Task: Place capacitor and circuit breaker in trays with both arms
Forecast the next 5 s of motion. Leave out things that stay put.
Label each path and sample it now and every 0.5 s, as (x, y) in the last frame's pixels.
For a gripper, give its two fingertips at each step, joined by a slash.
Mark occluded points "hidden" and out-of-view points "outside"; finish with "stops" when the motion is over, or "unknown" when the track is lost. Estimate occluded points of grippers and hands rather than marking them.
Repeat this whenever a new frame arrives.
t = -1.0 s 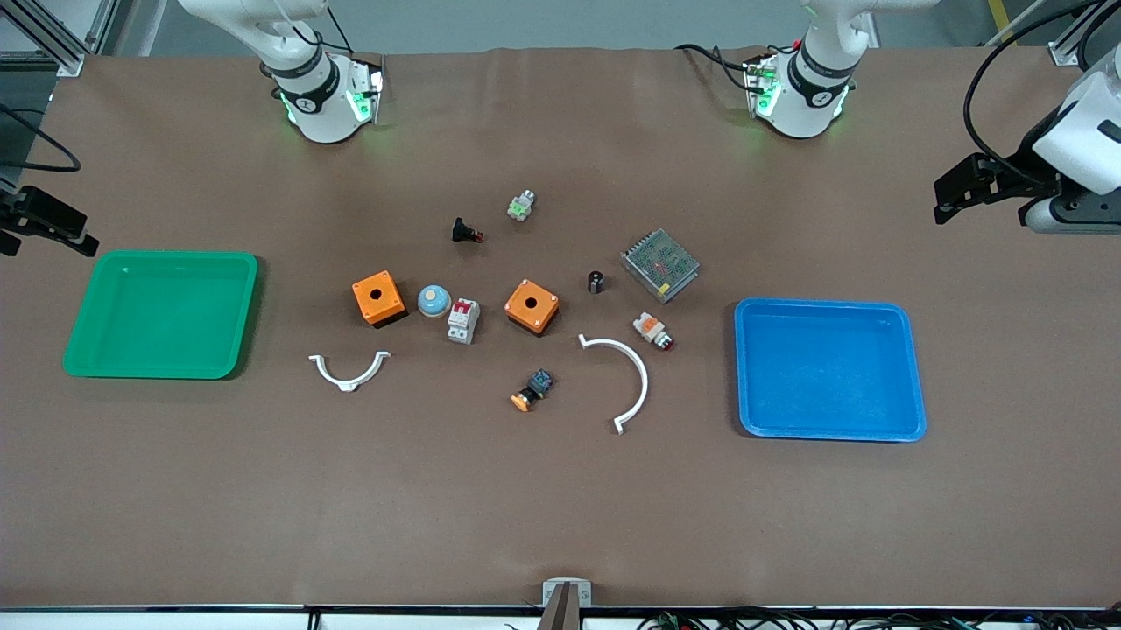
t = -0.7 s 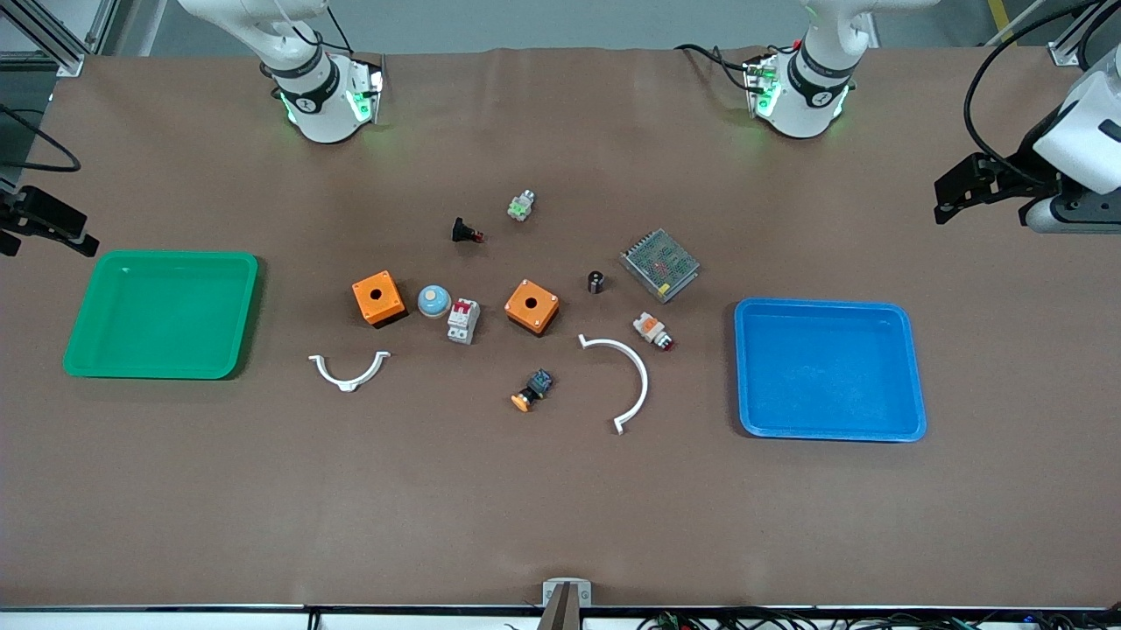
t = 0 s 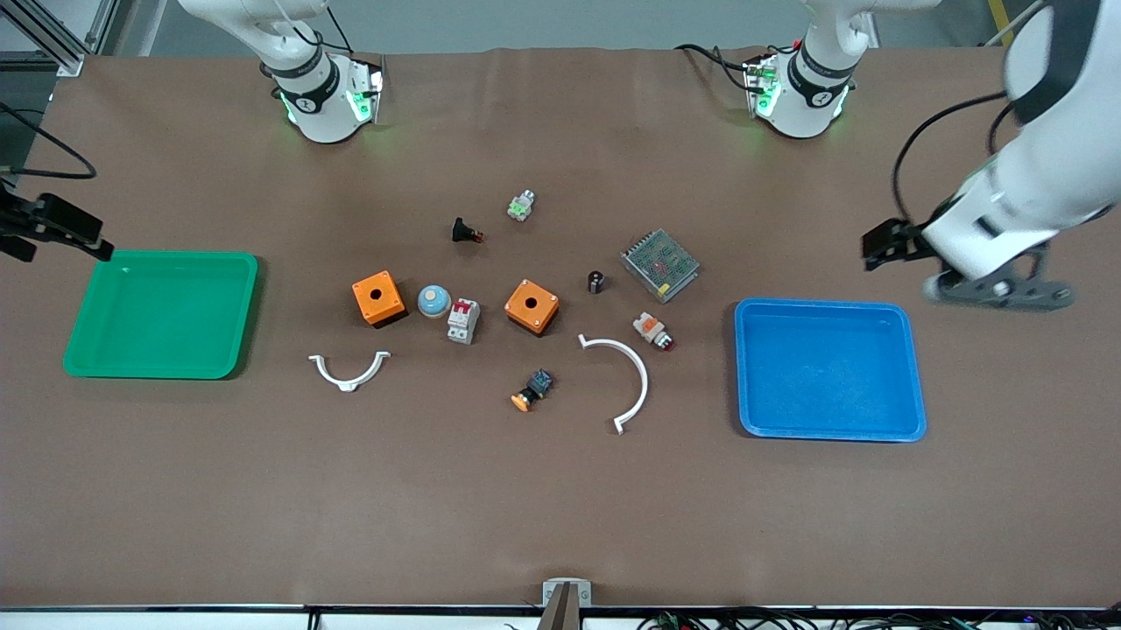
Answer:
white and red circuit breaker: (462, 320) (462, 320) (462, 320) (462, 320) (462, 320) (462, 322) (454, 319) (297, 309) (197, 309) (131, 312) (141, 319)
robot's left gripper: (866, 267)/(936, 273) (706, 304)/(765, 303) (617, 319)/(666, 309) (582, 311)/(619, 300) (583, 292)/(616, 282) (587, 291)/(612, 283) (585, 289)/(609, 282) (586, 288)/(604, 283) (598, 308)/(614, 303) (719, 358)/(735, 351) (782, 368)/(798, 361)
robot's right gripper: (39, 256)/(111, 255) (201, 281)/(266, 277) (374, 290)/(427, 296) (431, 300)/(478, 309) (431, 313)/(476, 323) (446, 316)/(473, 322) (448, 312)/(466, 317) (287, 300)/(309, 302) (140, 301)/(162, 300) (111, 307)/(131, 306) (122, 320)/(143, 319)

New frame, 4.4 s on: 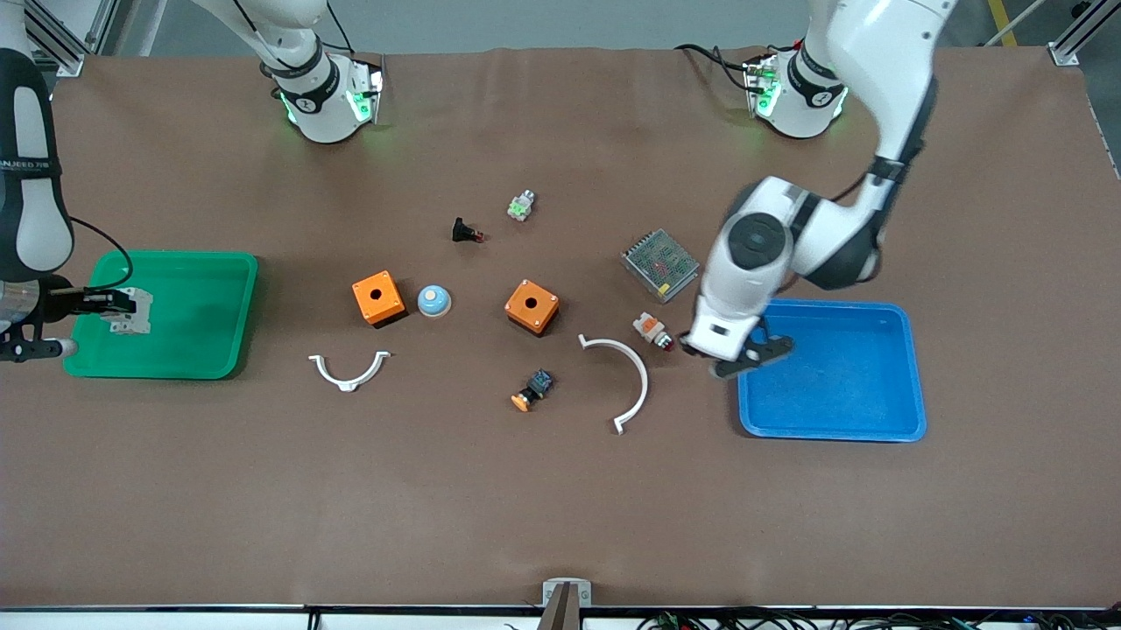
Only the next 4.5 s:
white and red circuit breaker: (130, 311) (140, 318) (150, 325) stops
robot's left gripper: (700, 352)/(717, 346) (779, 368)/(796, 361) (793, 373)/(809, 366) (796, 382)/(826, 371) (856, 396)/(914, 384) (919, 353)/(992, 347) (942, 273)/(1019, 272) (931, 221)/(1005, 221) (929, 204)/(1005, 204) (924, 209)/(1000, 210)
robot's right gripper: (109, 308)/(130, 306) (120, 318)/(141, 316) (129, 326)/(149, 325) (113, 323)/(148, 322) (66, 297)/(123, 293) (116, 273)/(175, 275) (104, 256)/(166, 260) (14, 229)/(88, 235) (1, 228)/(77, 235) (2, 229)/(78, 236)

